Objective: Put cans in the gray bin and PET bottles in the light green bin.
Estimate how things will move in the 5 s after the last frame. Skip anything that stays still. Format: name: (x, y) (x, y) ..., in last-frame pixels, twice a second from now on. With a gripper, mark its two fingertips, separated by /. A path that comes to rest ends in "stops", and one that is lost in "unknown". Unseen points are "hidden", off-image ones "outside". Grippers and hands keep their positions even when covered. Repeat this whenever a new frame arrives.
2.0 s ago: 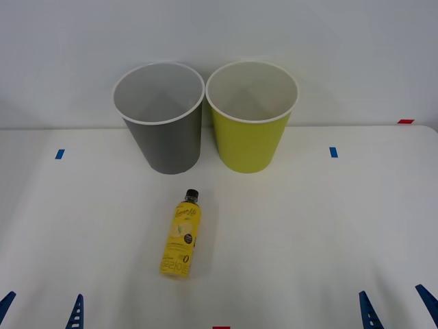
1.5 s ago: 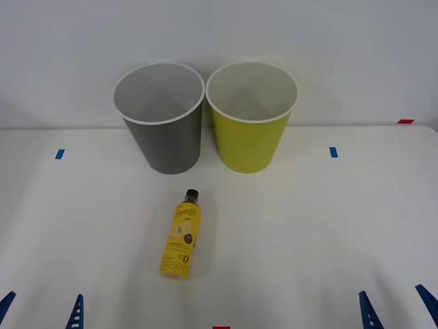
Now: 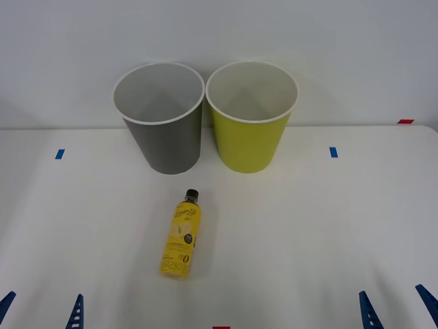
robot's left gripper: (78, 298)/(16, 295) (78, 298)/(16, 295) (82, 293)/(22, 285) (110, 285)/(60, 263) (131, 275)/(90, 242) (145, 274)/(109, 237) (143, 262)/(108, 227) (135, 249)/(95, 218) (142, 242)/(105, 214) (145, 235)/(110, 207) (167, 231)/(128, 214)

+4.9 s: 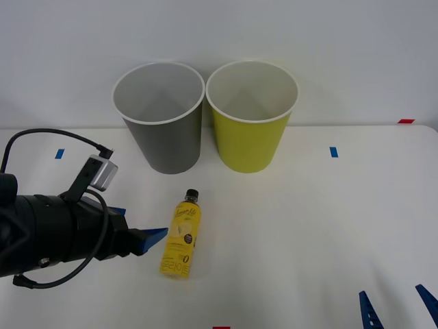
robot's left gripper: (164, 231)/(126, 213) (180, 229)/(137, 216) (187, 228)/(145, 217) (186, 222)/(144, 211) (192, 223)/(150, 214) (192, 223)/(151, 215) (198, 226)/(158, 218) (204, 222)/(164, 216) (206, 225)/(166, 220) (205, 221)/(165, 217) (207, 227)/(167, 222)

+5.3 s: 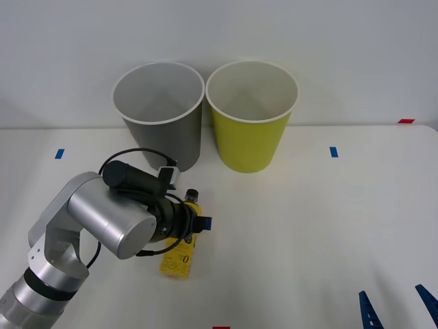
yellow PET bottle with black cap: (181, 235) (181, 235) (181, 235) (181, 235) (181, 235) (181, 235) (178, 235) (175, 235) (159, 220) (142, 204) (117, 192)
robot's left gripper: (207, 224)/(168, 221) (207, 225)/(168, 222) (207, 225)/(169, 222) (208, 227)/(170, 224) (211, 227)/(174, 224) (208, 228)/(174, 225) (190, 228)/(189, 228) (186, 225)/(185, 225) (172, 213)/(171, 213) (154, 185)/(153, 185) (129, 174)/(128, 173)

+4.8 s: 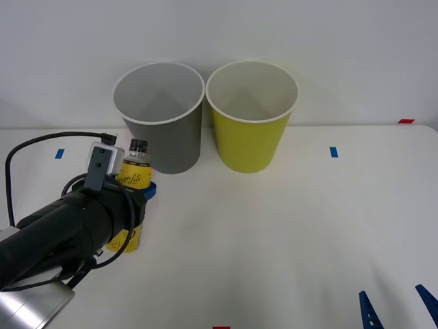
yellow PET bottle with black cap: (130, 198) (89, 187) (53, 156) (36, 92) (42, 53) (70, 34) (98, 16) (137, 5) (183, 3) (222, 9) (251, 15)
robot's left gripper: (141, 180)/(140, 179) (106, 160)/(104, 160) (67, 149)/(66, 149) (51, 85)/(50, 85) (61, 19)/(60, 18) outside outside outside outside outside outside

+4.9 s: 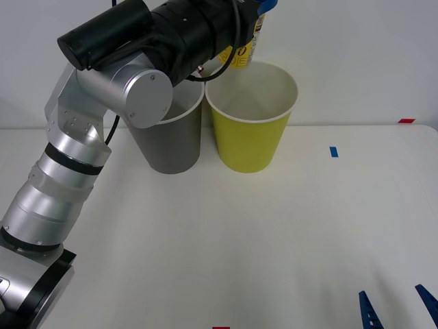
yellow PET bottle with black cap: (247, 12) (262, 21) (267, 26) (264, 22) (261, 39) (258, 87) (256, 122) (255, 120) stops
robot's left gripper: outside outside outside outside outside outside (279, 10)/outside (232, 12)/outside (154, 45)/(97, 15) (113, 82)/(57, 62) (76, 118)/(23, 103)

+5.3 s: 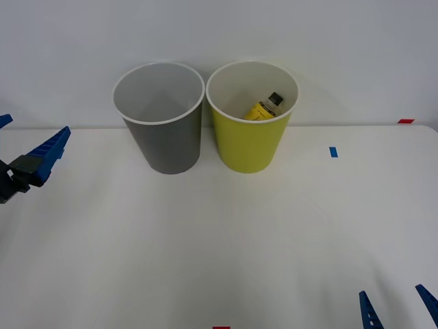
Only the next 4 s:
robot's left gripper: (66, 132)/(13, 119) (63, 153)/(9, 149) (74, 198)/(23, 195) (70, 226)/(15, 222) (69, 282)/(13, 279) (65, 316)/(6, 316) (67, 320)/(8, 319) stops

